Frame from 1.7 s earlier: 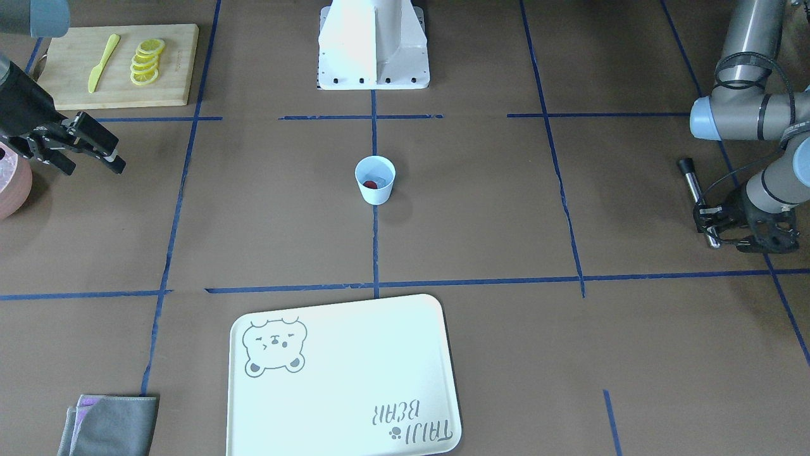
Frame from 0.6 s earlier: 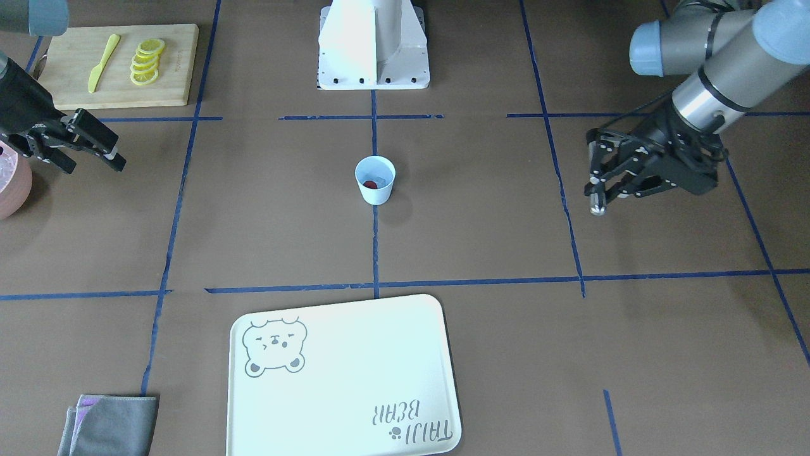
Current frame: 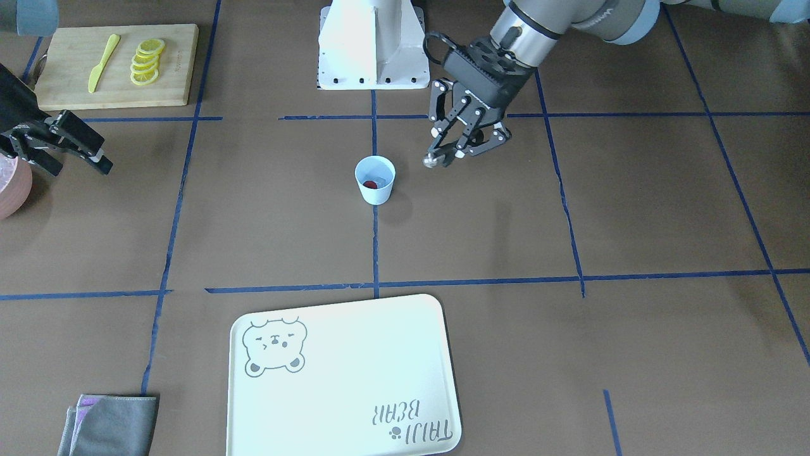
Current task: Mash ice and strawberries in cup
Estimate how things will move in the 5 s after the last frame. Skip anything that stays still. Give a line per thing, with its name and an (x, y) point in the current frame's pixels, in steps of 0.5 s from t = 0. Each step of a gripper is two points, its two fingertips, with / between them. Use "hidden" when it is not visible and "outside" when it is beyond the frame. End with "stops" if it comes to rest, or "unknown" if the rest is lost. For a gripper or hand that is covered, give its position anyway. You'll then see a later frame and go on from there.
steel muddler with black tip: (444, 141) (412, 151) (380, 161) (355, 168) (360, 164) (363, 160) (363, 159) (400, 165) (462, 175) (525, 185) (607, 182)
robot's left gripper: (447, 165)/(434, 154) (365, 168)/(353, 158) (344, 163)/(331, 152) (343, 166)/(332, 154) (352, 162)/(340, 151) (354, 162)/(344, 151) (355, 161)/(344, 151) (352, 148)/(341, 136) (407, 177)/(393, 167) (528, 205)/(512, 198) (628, 204)/(612, 202)
robot's right gripper: (108, 169)/(61, 171) (102, 170)/(55, 172) (101, 170)/(54, 172) (101, 170)/(54, 172) (101, 170)/(54, 172) (100, 171)/(53, 172) (100, 171)/(53, 173) (100, 171)/(53, 172) (97, 171)/(50, 172) (93, 171)/(46, 172) (90, 169)/(44, 170)

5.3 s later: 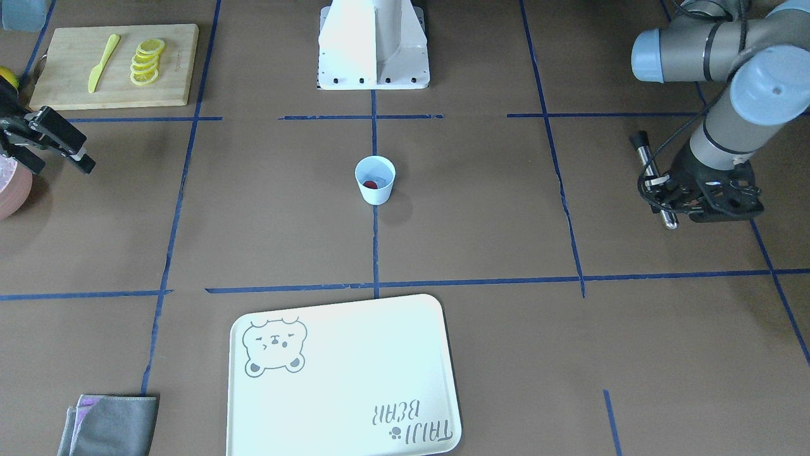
steel muddler with black tip: (656, 180) (681, 186) (706, 193) (720, 197) stops
robot's left gripper: (667, 208)/(651, 209) (709, 215)/(694, 216) (726, 223)/(713, 225) (736, 224)/(722, 226) (737, 226)/(723, 227) (745, 226)/(718, 227) (790, 226)/(747, 227) outside outside outside outside
robot's right gripper: (90, 168)/(43, 169) (90, 168)/(43, 169) (90, 167)/(43, 169) (90, 166)/(43, 168) (90, 166)/(43, 167) (90, 166)/(43, 167) (63, 169)/(14, 171) outside outside outside outside

